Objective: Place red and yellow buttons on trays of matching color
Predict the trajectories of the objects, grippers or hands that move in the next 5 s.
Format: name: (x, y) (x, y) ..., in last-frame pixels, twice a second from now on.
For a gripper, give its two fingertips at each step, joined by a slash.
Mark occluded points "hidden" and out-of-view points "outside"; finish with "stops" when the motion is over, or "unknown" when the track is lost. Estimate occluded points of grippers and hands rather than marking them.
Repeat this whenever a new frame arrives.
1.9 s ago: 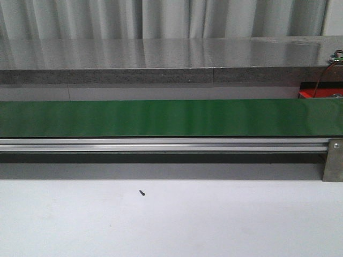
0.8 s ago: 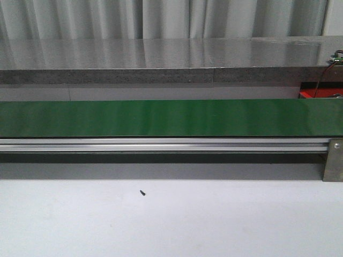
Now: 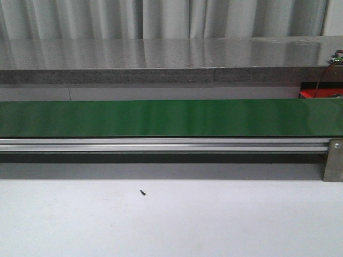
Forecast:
yellow push button: hidden hidden hidden hidden (14, 97) (33, 97) (54, 97) (72, 97) (87, 97) (106, 97) (124, 96)

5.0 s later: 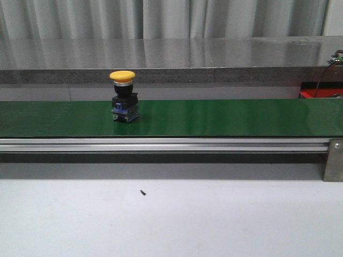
yellow push button: (124, 96) (140, 96) (158, 96) (175, 96) (194, 96) (212, 96) (231, 96) (250, 95) (264, 96) (282, 79) hidden
yellow push button: hidden hidden hidden (0, 104) (12, 102) (24, 100) (43, 99) (60, 99) (78, 99) (97, 99) (115, 99)
robot's right gripper: outside outside outside outside outside outside outside (268, 61)/(303, 63) (251, 94)/(280, 92) (271, 78)/(289, 77) outside

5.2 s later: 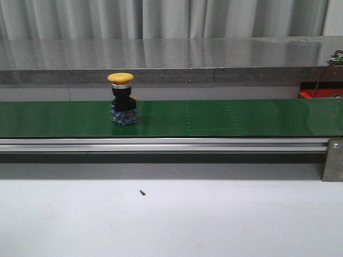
yellow push button: (123, 99) (142, 99) (162, 99) (181, 99) (199, 99) (220, 98) (242, 98) (263, 98) (279, 99) (289, 100) hidden
robot's right gripper: outside outside outside outside outside (330, 52)/outside (271, 62)/(303, 60) (260, 90)/(290, 86) (263, 92)/(281, 89) (299, 83)/(318, 83) outside

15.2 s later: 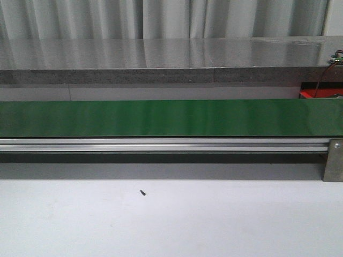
red push button: hidden hidden hidden hidden hidden hidden (0, 101) (8, 99) (24, 97) (42, 97) (61, 97)

